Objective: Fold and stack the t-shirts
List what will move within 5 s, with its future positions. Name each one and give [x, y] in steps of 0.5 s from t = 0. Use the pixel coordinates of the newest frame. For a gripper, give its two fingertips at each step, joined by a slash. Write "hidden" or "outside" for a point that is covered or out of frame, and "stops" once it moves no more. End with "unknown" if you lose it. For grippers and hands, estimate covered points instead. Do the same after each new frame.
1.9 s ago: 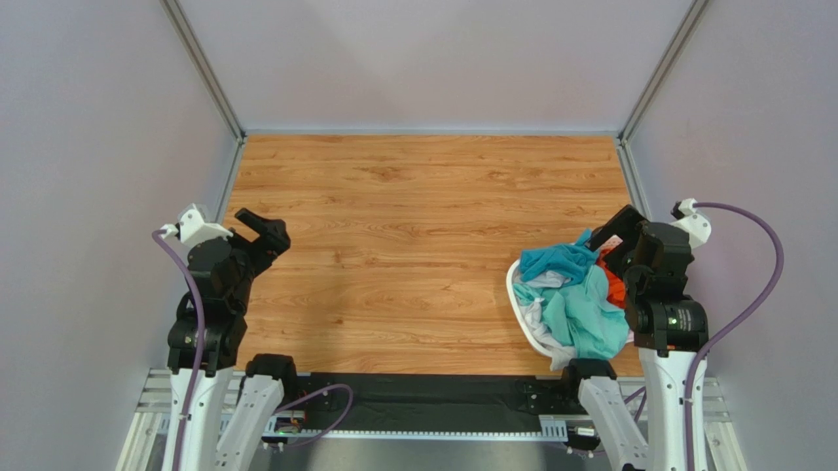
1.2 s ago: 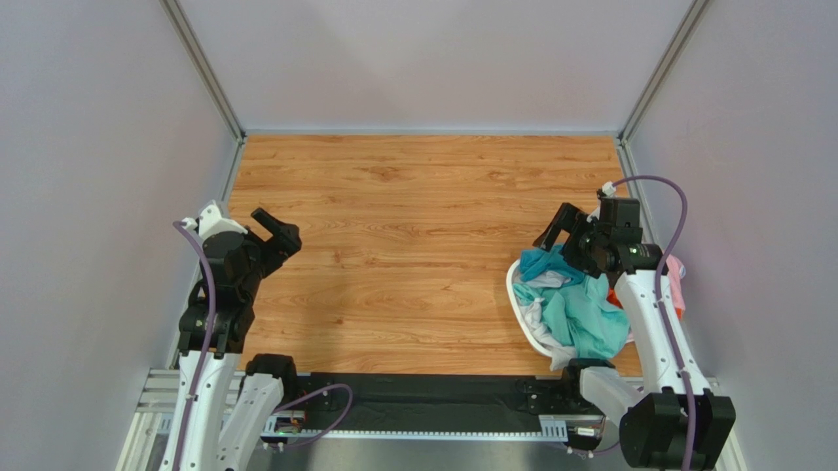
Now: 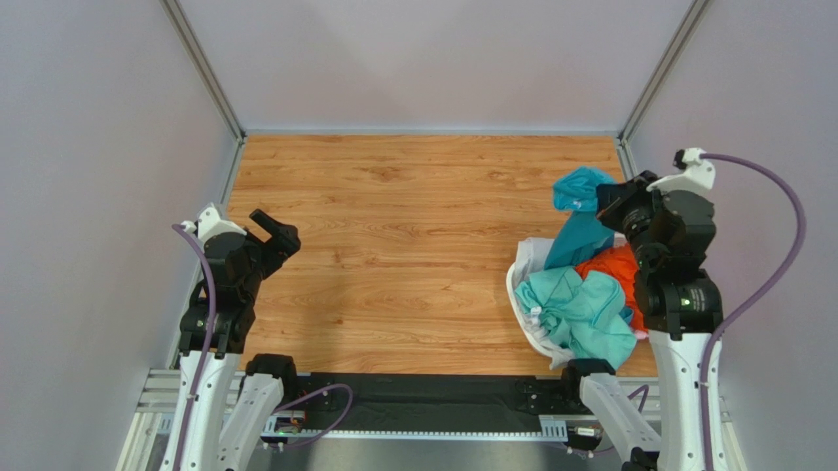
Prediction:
teal t-shirt: [581, 222] [570, 156] [482, 103] [393, 188] [400, 230] [402, 231] [403, 229] [409, 226] [404, 226] [400, 212] [407, 238]
robot's left gripper: [264, 251]/[293, 227] [267, 251]/[296, 228] [271, 254]/[300, 230] [273, 259]/[302, 234] [302, 287]/[330, 264] [313, 288]/[329, 276] [323, 275]/[323, 275] [317, 251]/[317, 251] [291, 233]/[291, 233] [225, 216]/[225, 216] [286, 231]/[307, 215]
robot's right gripper: [601, 186]/[601, 186] [612, 71]/[612, 71] [478, 4]/[478, 4] [439, 97]/[442, 98] [459, 198]/[491, 200] [457, 178]/[490, 175] [460, 182]/[474, 180] [472, 178]/[472, 178] [493, 147]/[493, 147] [537, 123]/[537, 123] [472, 145]/[488, 145]

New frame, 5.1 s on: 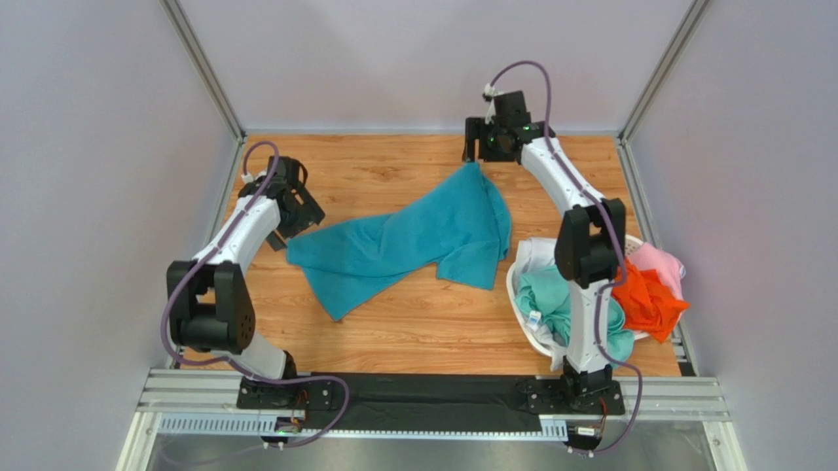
teal t-shirt: [409, 243] [409, 243] [409, 243] [409, 243] [409, 242] [406, 243] [404, 245] [389, 249] [389, 249] [386, 249] [374, 239]
robot's left gripper: [286, 244]/[315, 223] [296, 280]/[325, 258] [287, 289]/[316, 267] [281, 266]/[296, 252] [290, 254]/[295, 250] [286, 264]/[291, 259] [290, 268]/[290, 268] [272, 262]/[272, 262] [271, 267]/[271, 267] [275, 262]/[275, 262] [267, 215]/[267, 215]
robot's right gripper: [465, 157]/[491, 157] [479, 187]/[515, 186] [452, 252]/[485, 242] [458, 267]/[493, 259] [460, 270]/[495, 263] [461, 269]/[496, 263] [460, 271]/[495, 266] [460, 275]/[494, 268] [461, 282]/[491, 276] [473, 272]/[473, 272] [490, 180]/[491, 180]

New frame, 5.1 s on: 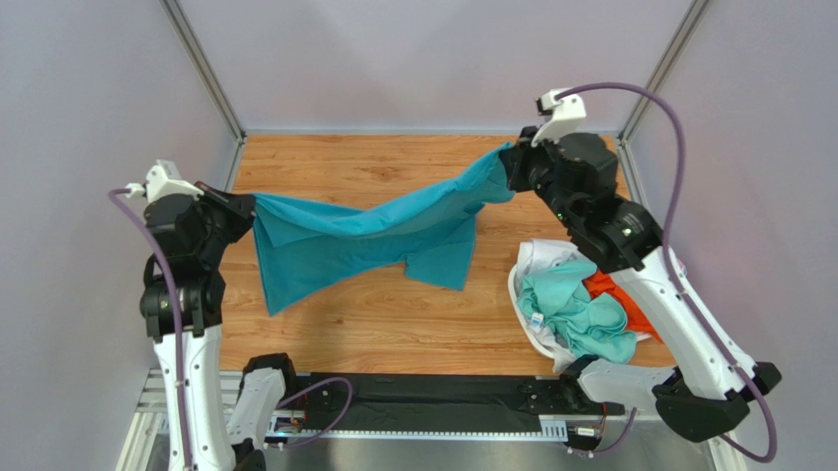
teal t-shirt: [369, 235] [401, 224] [395, 258] [403, 283] stops
robot's left gripper: [252, 195]/[252, 195] [188, 194]/[188, 194] [245, 179]/[245, 179] [264, 238]/[287, 211] [293, 277]/[315, 254] [303, 268]/[314, 257] [312, 262]/[312, 262] [309, 245]/[309, 245] [310, 267]/[318, 260] [315, 271]/[318, 269] [316, 263]/[316, 263]
robot's right gripper: [505, 152]/[505, 152] [567, 107]/[568, 107] [506, 71]/[506, 71] [446, 171]/[476, 166] [430, 219]/[463, 211] [437, 282]/[469, 273] [444, 290]/[477, 283] stops

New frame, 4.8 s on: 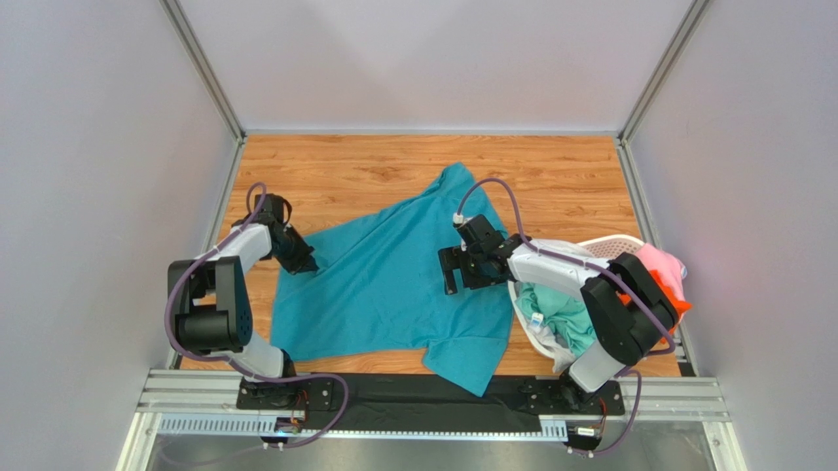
teal t-shirt: [406, 284] [406, 284] [402, 281] [396, 271] [393, 270] [393, 270] [393, 270] [393, 268] [395, 258] [395, 248] [395, 247]
robot's left gripper: [317, 267]/[317, 267] [311, 252]/[311, 252] [309, 210]/[309, 210] [288, 183]/[288, 183] [273, 201]/[295, 178] [297, 219]/[322, 197] [301, 257]/[328, 236] [302, 269]/[330, 249] [303, 274]/[331, 254] [301, 280]/[329, 261] [297, 283]/[326, 263]
robot's right gripper: [447, 290]/[480, 283] [448, 290]/[481, 283] [448, 290]/[481, 283] [448, 288]/[481, 280] [448, 284]/[482, 275] [426, 223]/[461, 217] [413, 181]/[445, 179] [410, 187]/[441, 186] [397, 166]/[426, 165] [384, 151]/[411, 152] [400, 156]/[431, 157]

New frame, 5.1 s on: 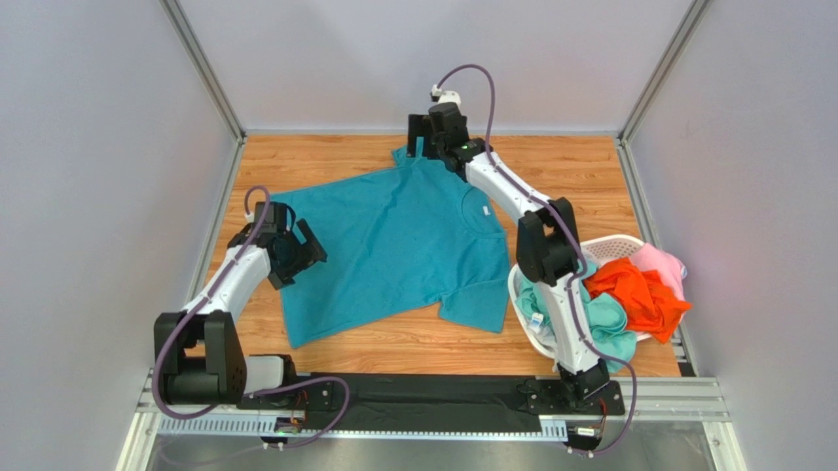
teal t-shirt: [395, 246] [395, 242] [395, 238] [391, 225] [390, 220] [390, 220] [390, 220] [391, 220] [392, 220] [392, 221] [392, 235]
robot's left gripper: [295, 280]/[324, 260] [298, 281]/[327, 261] [302, 260]/[329, 241] [295, 234]/[321, 216] [288, 235]/[317, 217] [268, 298]/[293, 272] [271, 286]/[289, 263] [274, 280]/[279, 273] [279, 276]/[279, 276] [279, 278]/[279, 278] [276, 285]/[276, 285]
robot's right gripper: [413, 146]/[447, 146] [440, 194]/[474, 191] [441, 212]/[474, 211] [447, 214]/[480, 216] [446, 208]/[480, 209] [451, 255]/[487, 250] [457, 280]/[492, 274] [456, 281]/[490, 275] [443, 301]/[475, 285] [444, 323]/[459, 311] [453, 333]/[454, 333]

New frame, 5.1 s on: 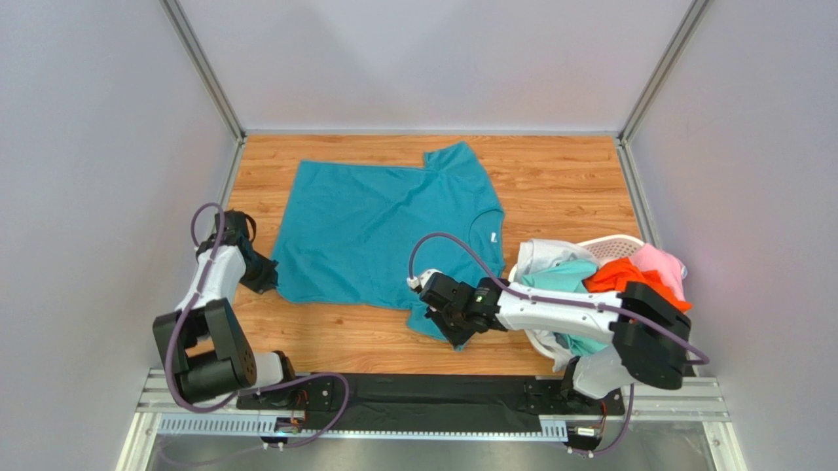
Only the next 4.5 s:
teal t-shirt: [392, 238] [392, 240] [393, 227] [390, 225] [392, 222] [393, 221] [392, 222] [389, 229] [381, 263] [380, 278]
robot's left gripper: [274, 285]/[274, 285] [272, 280]/[272, 280] [273, 255]/[273, 255] [279, 238]/[279, 238] [279, 233]/[279, 233] [270, 243]/[290, 215] [290, 242]/[313, 217] [291, 261]/[314, 237] [276, 300]/[301, 275] [269, 302]/[294, 275]
robot's right gripper: [452, 338]/[452, 338] [457, 308]/[457, 308] [467, 258]/[467, 258] [471, 239]/[471, 239] [473, 229]/[473, 229] [455, 227]/[489, 216] [443, 254]/[477, 245] [440, 279]/[473, 269] [437, 323]/[471, 309] [430, 320]/[466, 306]

